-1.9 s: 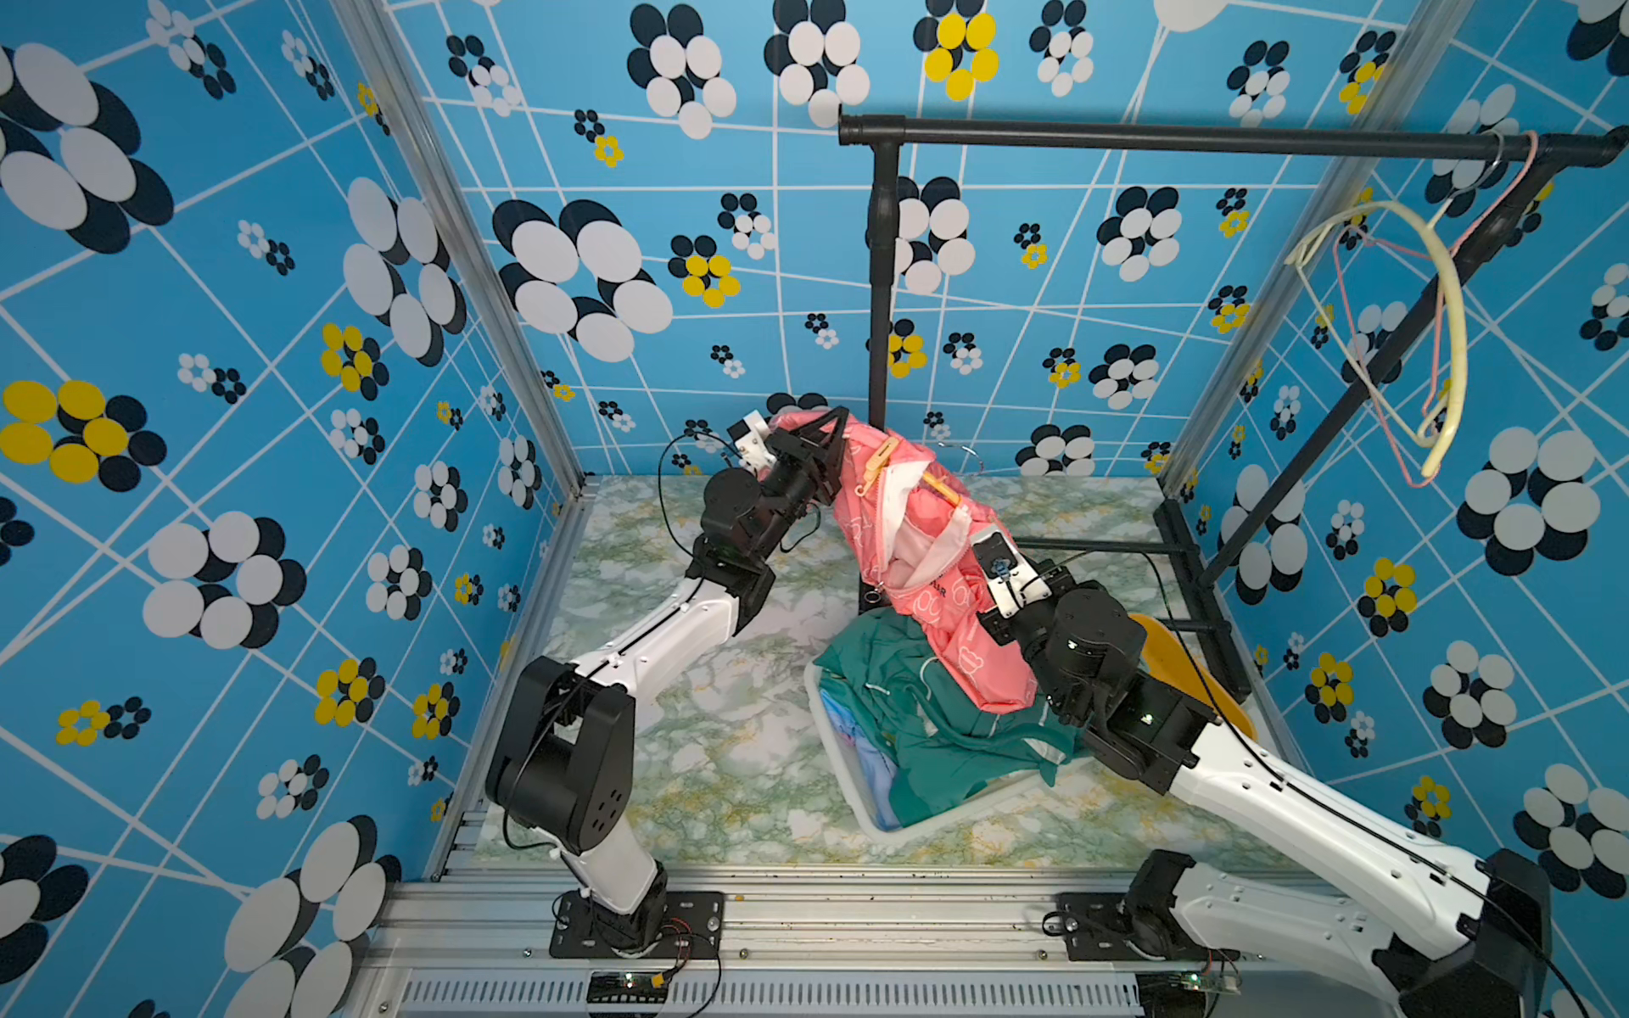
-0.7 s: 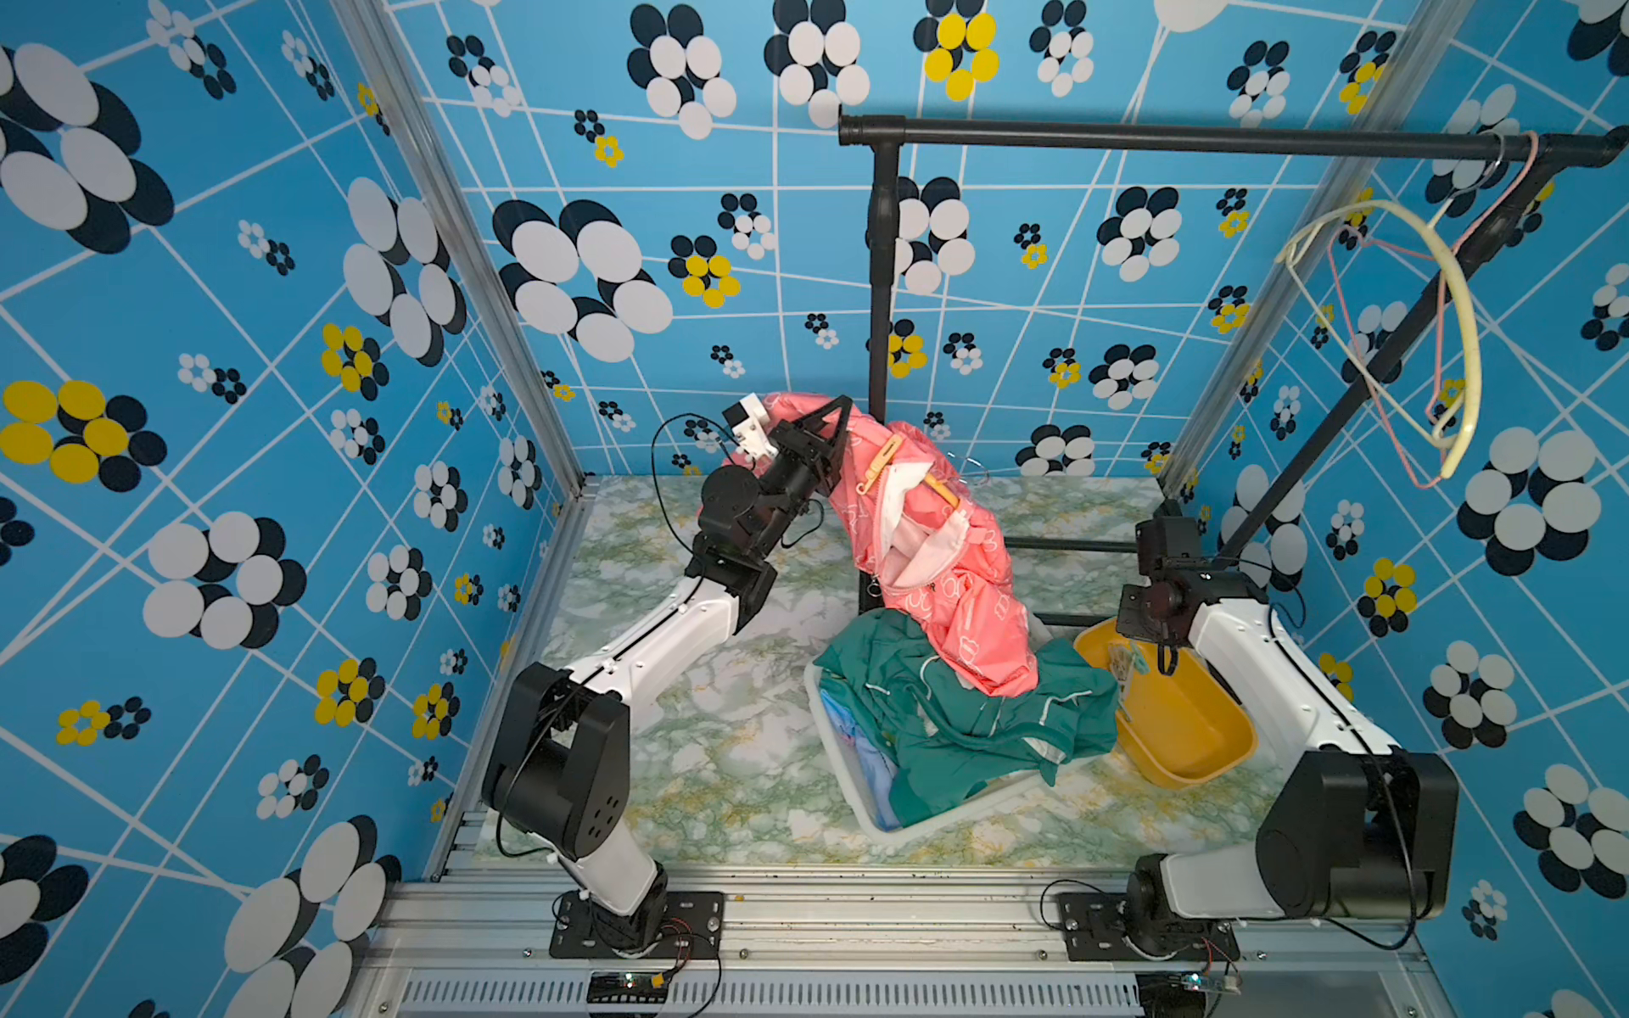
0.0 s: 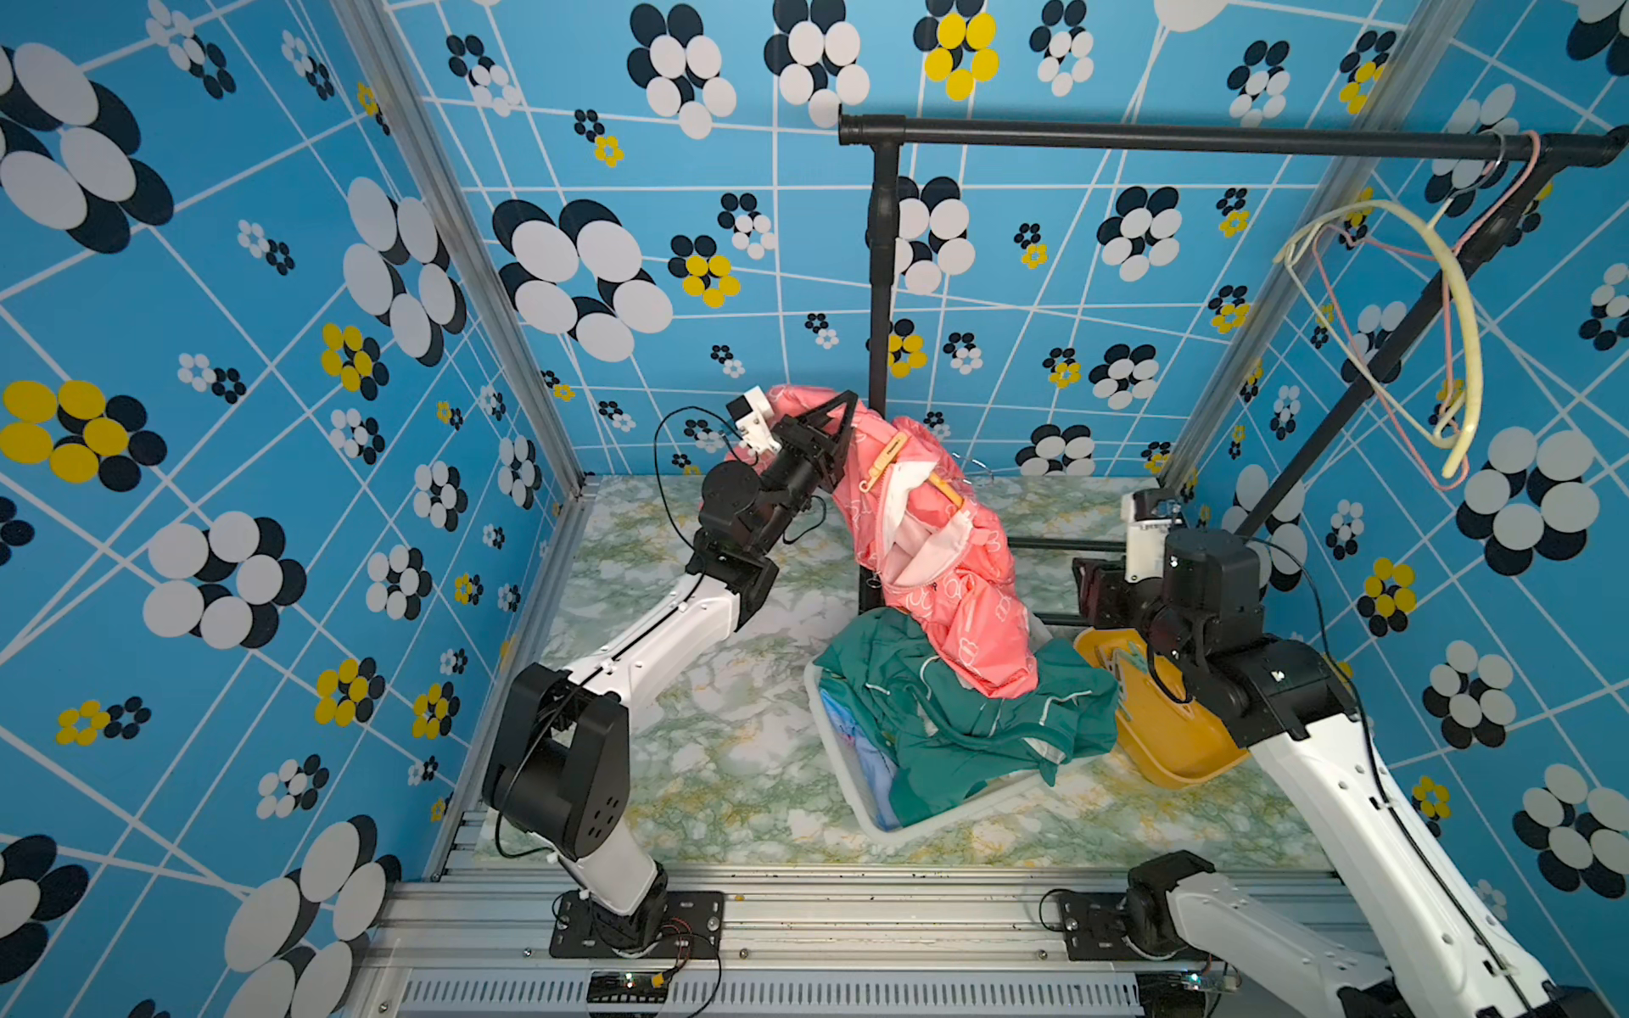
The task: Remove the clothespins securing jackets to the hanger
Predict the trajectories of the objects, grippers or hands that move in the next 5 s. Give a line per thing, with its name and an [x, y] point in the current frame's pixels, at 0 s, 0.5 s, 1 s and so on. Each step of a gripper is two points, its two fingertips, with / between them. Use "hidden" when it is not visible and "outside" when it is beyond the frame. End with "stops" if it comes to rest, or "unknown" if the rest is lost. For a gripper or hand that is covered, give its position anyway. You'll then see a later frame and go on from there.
robot's left gripper: [854, 397]/[853, 394] [856, 399]/[856, 395] [869, 390]/[868, 386] [870, 398]/[869, 394] [867, 398]/[866, 394] [869, 400]/[867, 391] [844, 424]/[846, 391] [867, 477]/[877, 454] [895, 499]/[907, 478] stops
robot's right gripper: [1077, 564]/[1123, 562] [940, 578]/[979, 550] [988, 559]/[1036, 532] [963, 561]/[993, 540] [952, 554]/[976, 536] [956, 543]/[964, 537] [978, 547]/[986, 540] stops

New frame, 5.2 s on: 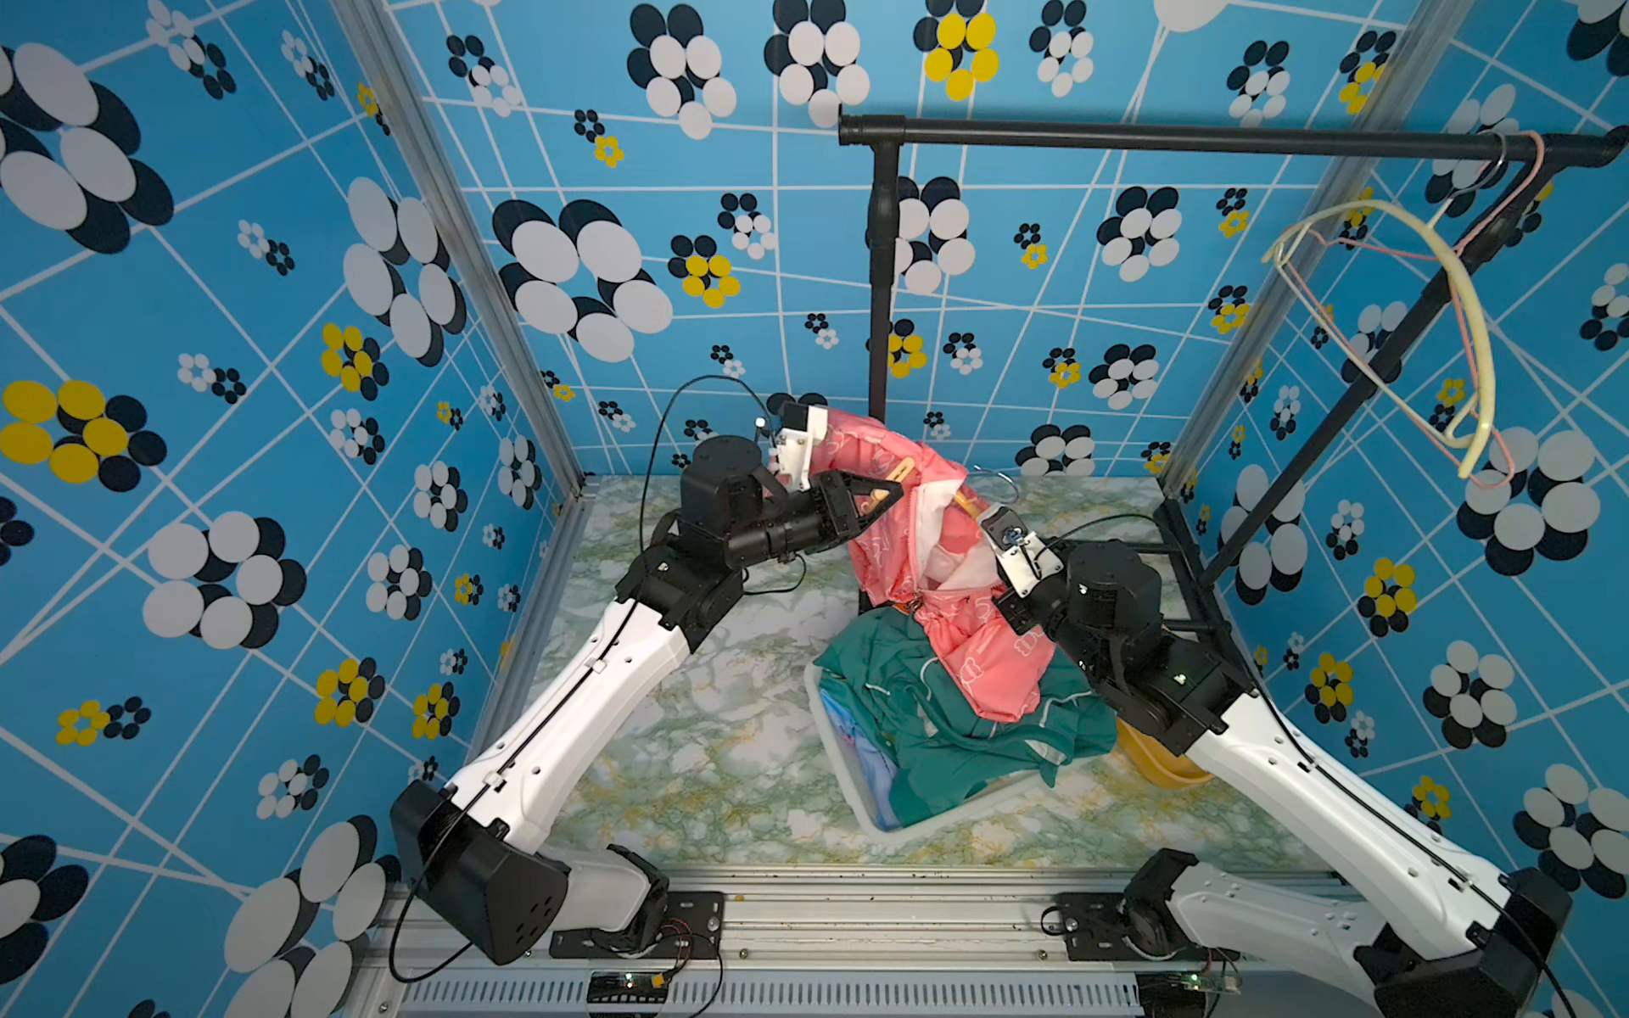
pink jacket: [932, 557] [944, 557] [932, 592] [921, 627] [909, 662] [897, 640] [886, 618] [899, 629] stops
orange hanger: [960, 524] [1023, 557] [1004, 571] [984, 585] [965, 598] hidden hidden hidden hidden hidden hidden
wooden clothespin: [886, 489] [743, 481] [725, 480] [708, 479] [690, 478] [713, 478] [736, 478] [817, 486] [906, 552] [937, 593] [947, 596]
white laundry basket with clothes: [947, 723] [947, 723] [947, 723] [947, 723] [947, 723] [934, 697] [921, 672] stops
robot's left gripper: [893, 494]/[900, 490] [757, 487]/[767, 489] [749, 481]/[761, 481] [697, 488]/[711, 487] [695, 486]/[709, 486] [708, 483]/[722, 482] [738, 485]/[751, 485] [819, 492]/[829, 495] [907, 557]/[911, 566] [941, 597]/[943, 607] [948, 605]/[949, 616]
robot's right gripper: [995, 545]/[1003, 538] [1061, 582]/[1070, 575] [1135, 622]/[1145, 612] [1061, 604]/[1068, 595] [999, 625]/[1005, 620] [977, 648]/[982, 644] [976, 603]/[984, 600] [1011, 570]/[1065, 550] [965, 599]/[991, 553] [968, 621]/[980, 563] [956, 603]/[961, 570]

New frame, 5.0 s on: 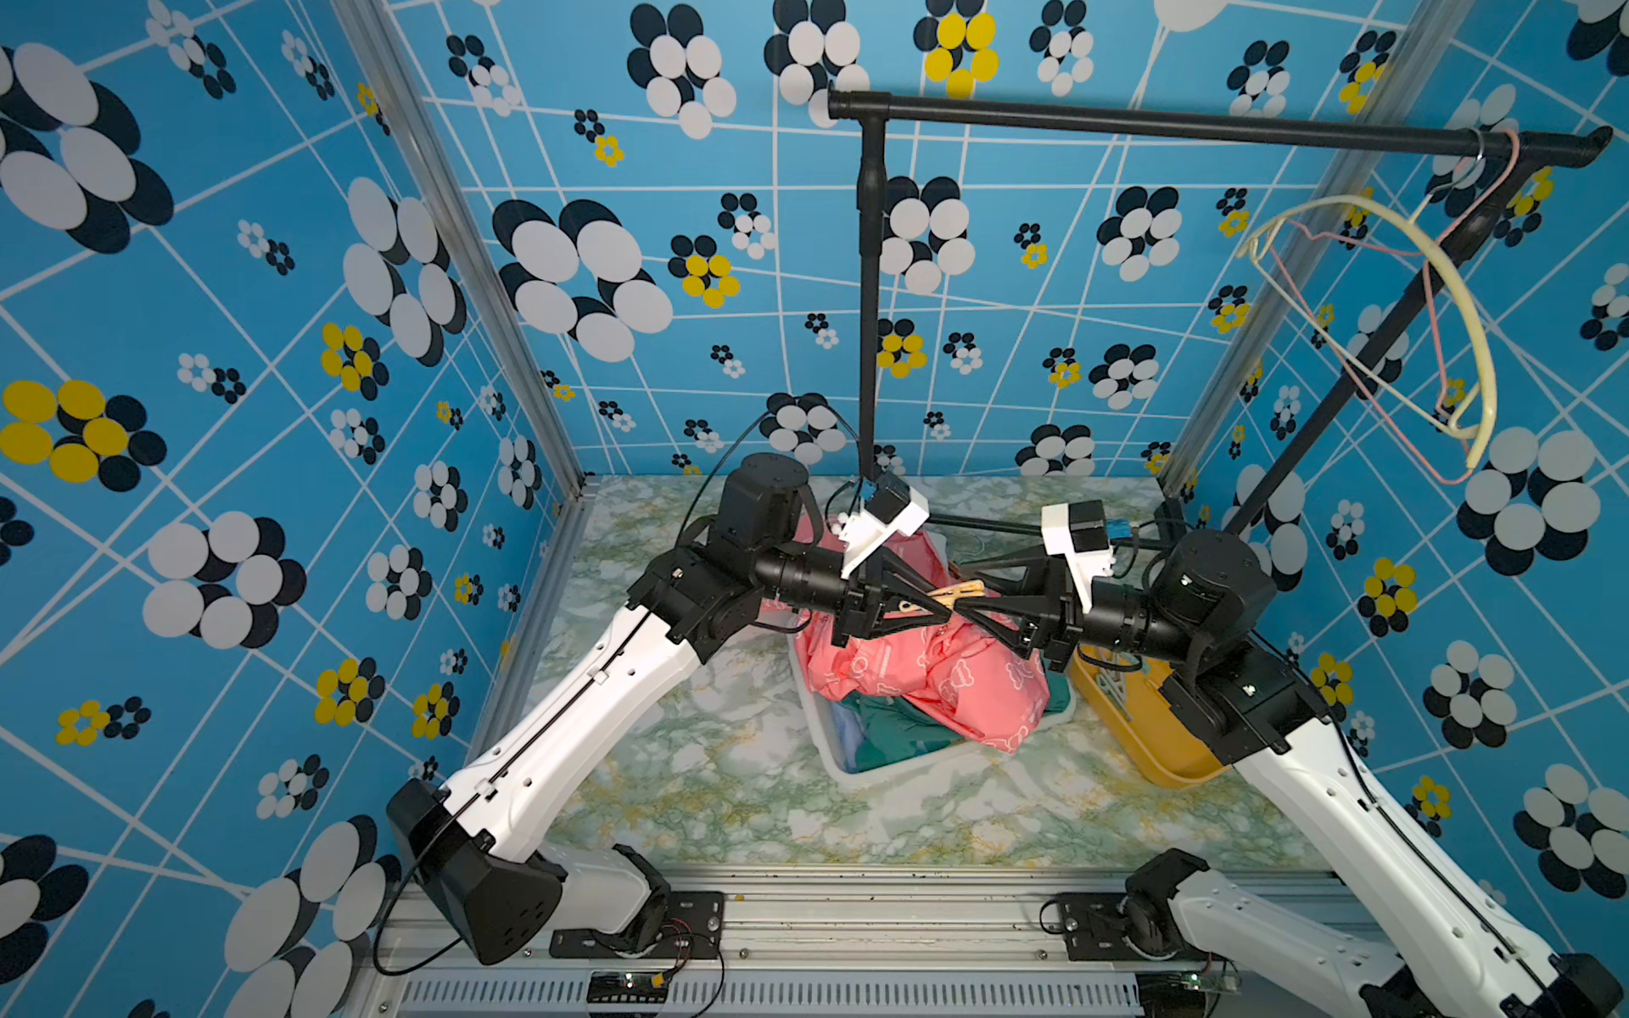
wooden clothespin: [947, 596] [945, 593] [939, 585] [944, 578] [1046, 552] hidden [1138, 700] [1138, 700] [1138, 700] [1138, 700] hidden
robot's left gripper: [948, 605]/[949, 616] [947, 602]/[949, 613] [945, 582]/[953, 623] [915, 543]/[946, 606] [838, 510]/[893, 549] [893, 536]/[935, 563] [898, 547]/[942, 578] [891, 543]/[939, 575] [884, 536]/[934, 570] [882, 535]/[933, 569] [890, 501]/[945, 543]
robot's right gripper: [956, 603]/[961, 570] [952, 599]/[954, 581] [949, 591]/[952, 577] [958, 583]/[962, 570] [1044, 550]/[1057, 546] [1129, 645]/[1143, 648] [1106, 638]/[1153, 651] [991, 570]/[1023, 572] [959, 608]/[982, 610] [986, 575]/[991, 573] [990, 556]/[996, 552]

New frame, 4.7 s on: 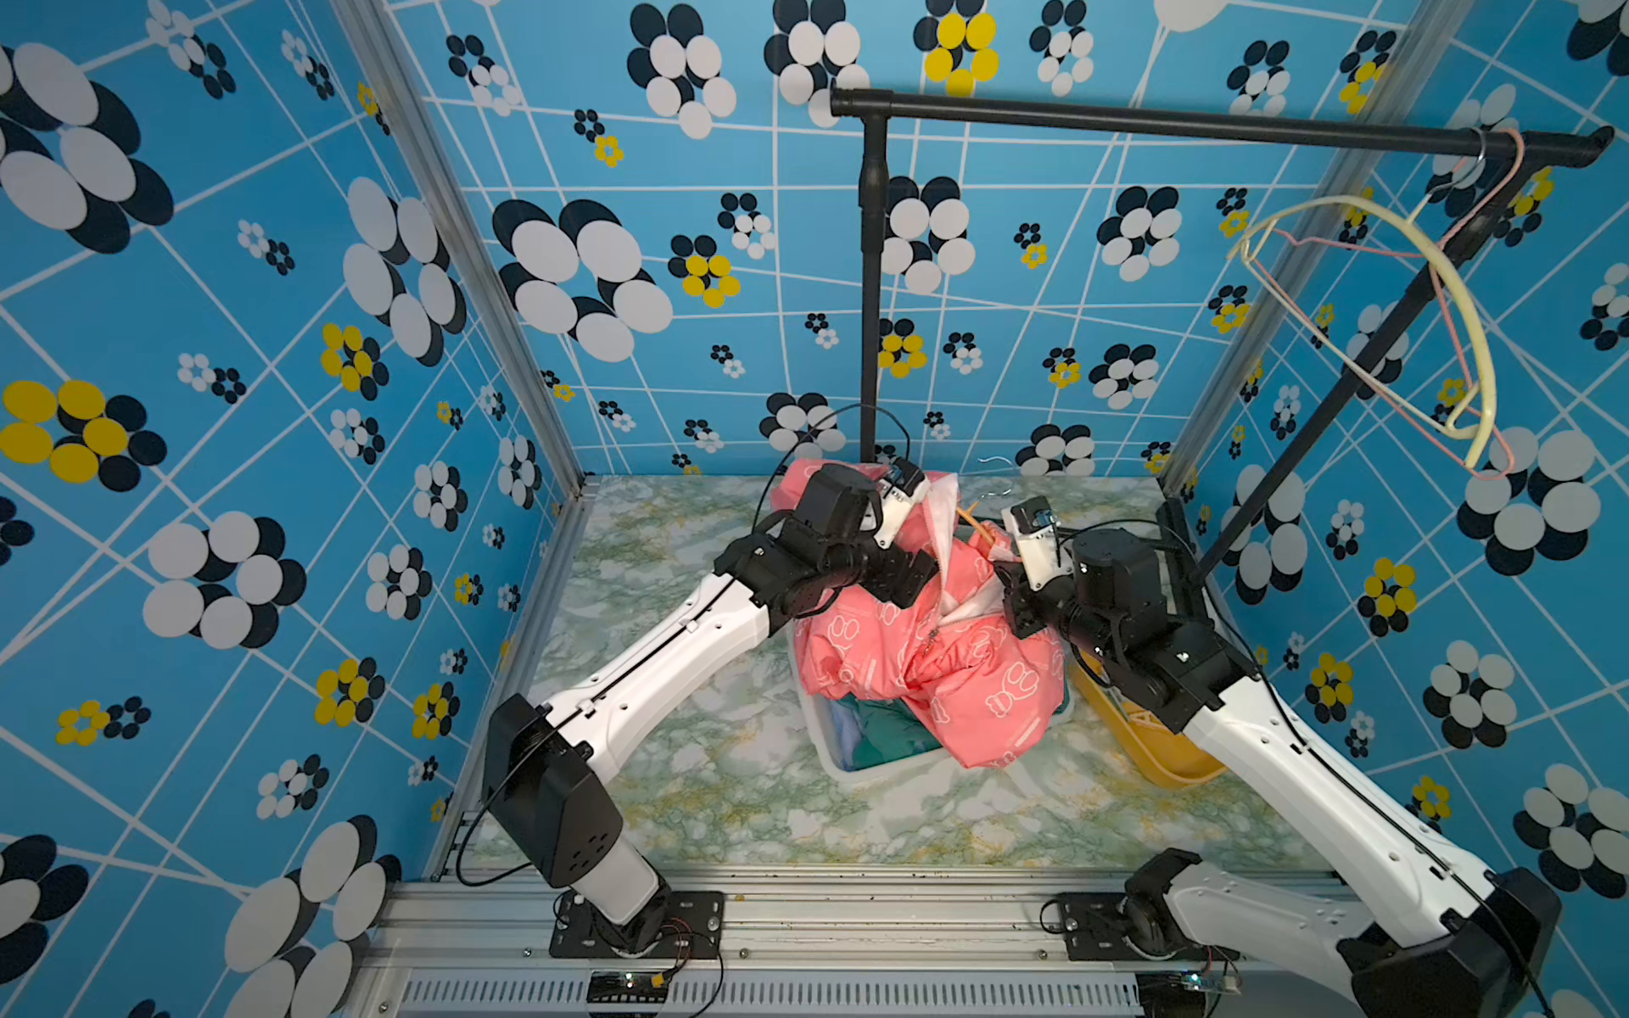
pink jacket: [921, 624] [921, 633] [922, 644] [927, 655] [932, 659] [931, 659] [931, 660] [930, 661] [924, 655] [904, 626] [907, 612]
orange hanger: [965, 537] [951, 545] [940, 556] [943, 575] [947, 585] [946, 583] [939, 582] [932, 581] [926, 573] [928, 541] [945, 527]
robot's left gripper: [887, 531]/[938, 566] [895, 491]/[954, 533] [910, 503]/[912, 504] [914, 517]/[916, 518] [922, 538]/[923, 539] [908, 533]/[909, 534] [881, 512]/[883, 514] [882, 532]/[884, 533] [869, 521]/[871, 522] [822, 460]/[824, 461] [797, 472]/[799, 473]
robot's right gripper: [995, 565]/[1001, 562] [972, 562]/[978, 557] [983, 567]/[989, 562] [988, 578]/[1037, 546] [975, 566]/[1026, 534] [969, 538]/[971, 537] [961, 544]/[987, 524] [921, 548]/[944, 527] [928, 542]/[930, 540] [1013, 552]/[1014, 550] [1062, 549]/[1065, 548]

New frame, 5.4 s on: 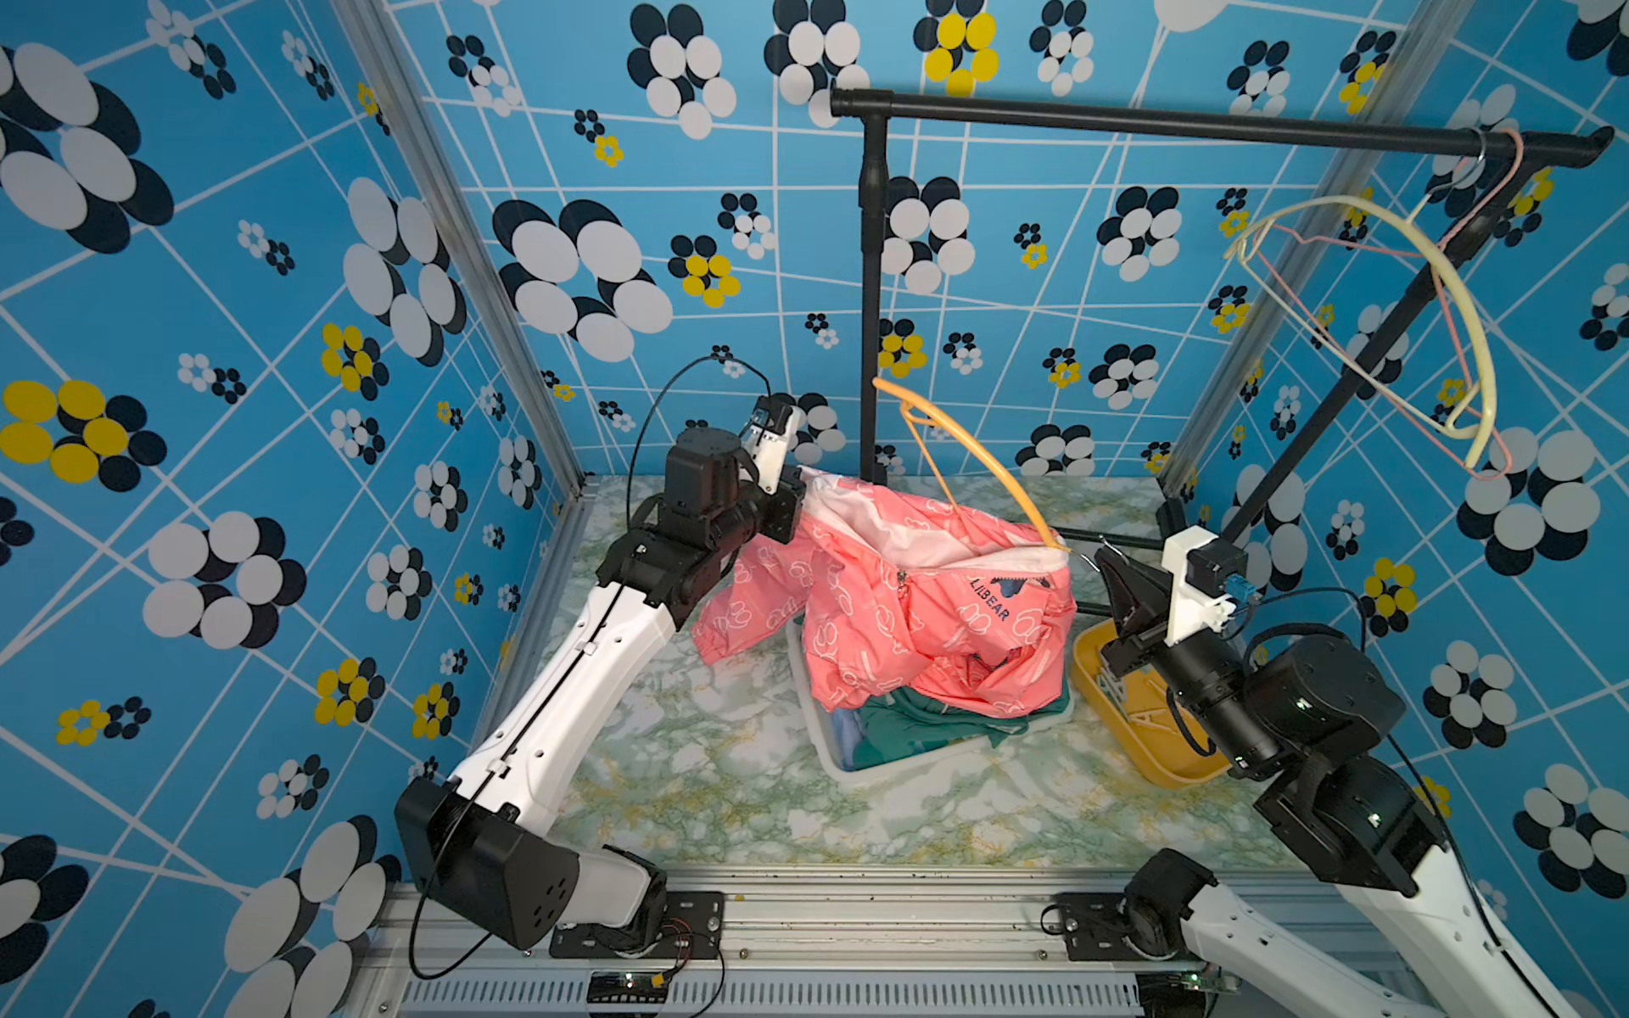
pink jacket: [909, 596] [945, 578] [979, 592] [982, 604] [967, 631] [957, 636] stops
orange hanger: [980, 486] [1028, 433] [1087, 417] [1082, 436] [1046, 478] [1016, 494] [1000, 477] [989, 462] [1031, 419] [1059, 405] [1086, 458]
robot's left gripper: [794, 471]/[796, 472] [935, 455]/[936, 457] [1044, 468]/[1045, 470] [1026, 505]/[1028, 507] [932, 632]/[933, 632] [919, 654]/[921, 655] [912, 651]/[913, 652] [910, 653]/[911, 654] [910, 654]/[911, 654] [879, 635]/[920, 655] [749, 580]/[815, 581]
robot's right gripper: [1101, 551]/[1104, 550] [1139, 498]/[1142, 498] [1197, 513]/[1201, 514] [1188, 516]/[1193, 517] [1150, 523]/[1154, 524] [1100, 524]/[1103, 524] [1100, 487]/[1102, 488] [1080, 450]/[1081, 451] [1151, 401]/[1152, 402] [1178, 392]/[1179, 392] [1209, 417]/[1212, 417]

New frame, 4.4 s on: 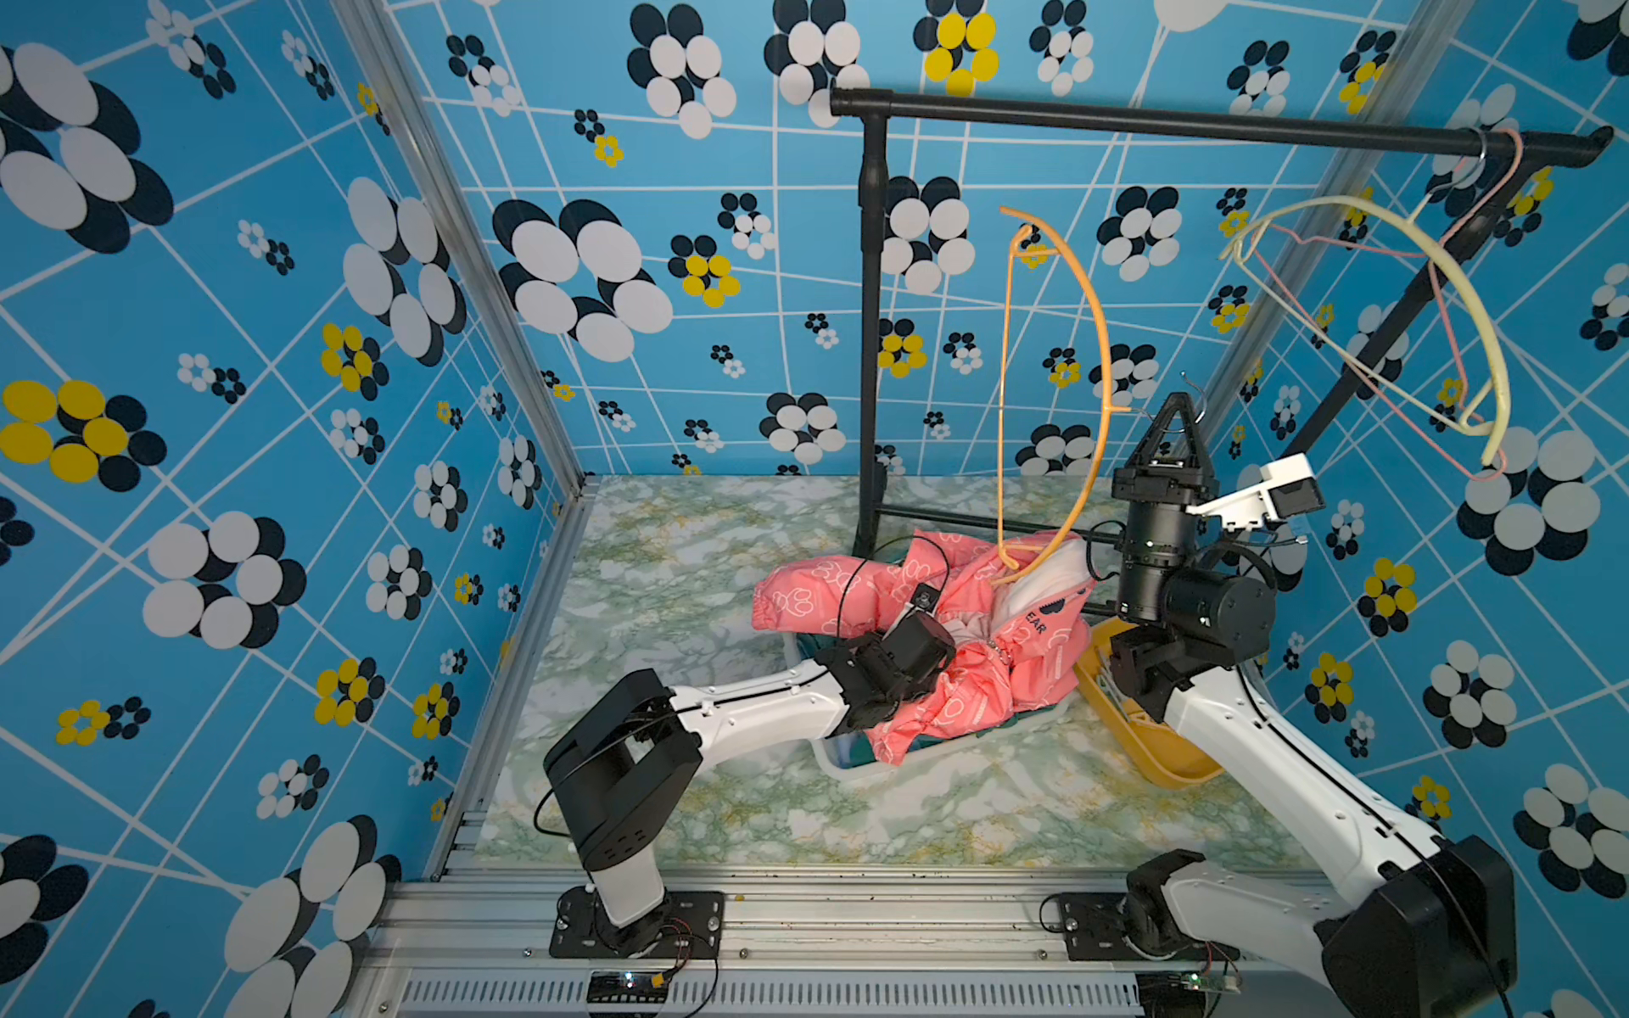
pink jacket: [944, 639] [949, 637] [953, 635] [957, 634] [965, 634] [977, 636] [976, 636] [968, 637] [959, 638] stops
orange hanger: [1054, 394] [1081, 447] [1108, 500] [1135, 552] [1138, 562] [1153, 575] [1166, 592] [1178, 610] [1191, 628] [1198, 640] [1196, 644]
robot's left gripper: [892, 645]/[916, 657] [778, 576]/[846, 585] [765, 591]/[824, 585] [824, 580]/[828, 580] [844, 556]/[845, 556] [935, 616]/[935, 616] [906, 669]/[906, 669] [874, 592]/[939, 628] [1013, 554]/[1069, 611] [1069, 601]/[1085, 619] [974, 559]/[976, 561]
robot's right gripper: [1179, 394]/[1180, 395] [1206, 406]/[1208, 406] [1224, 471]/[1227, 471] [1236, 498]/[1239, 498] [1240, 504]/[1243, 504] [1253, 510]/[1256, 511] [1253, 520]/[1255, 521] [1258, 535]/[1260, 536] [1290, 551]/[1293, 551] [1276, 554]/[1279, 554] [1269, 553]/[1272, 554]

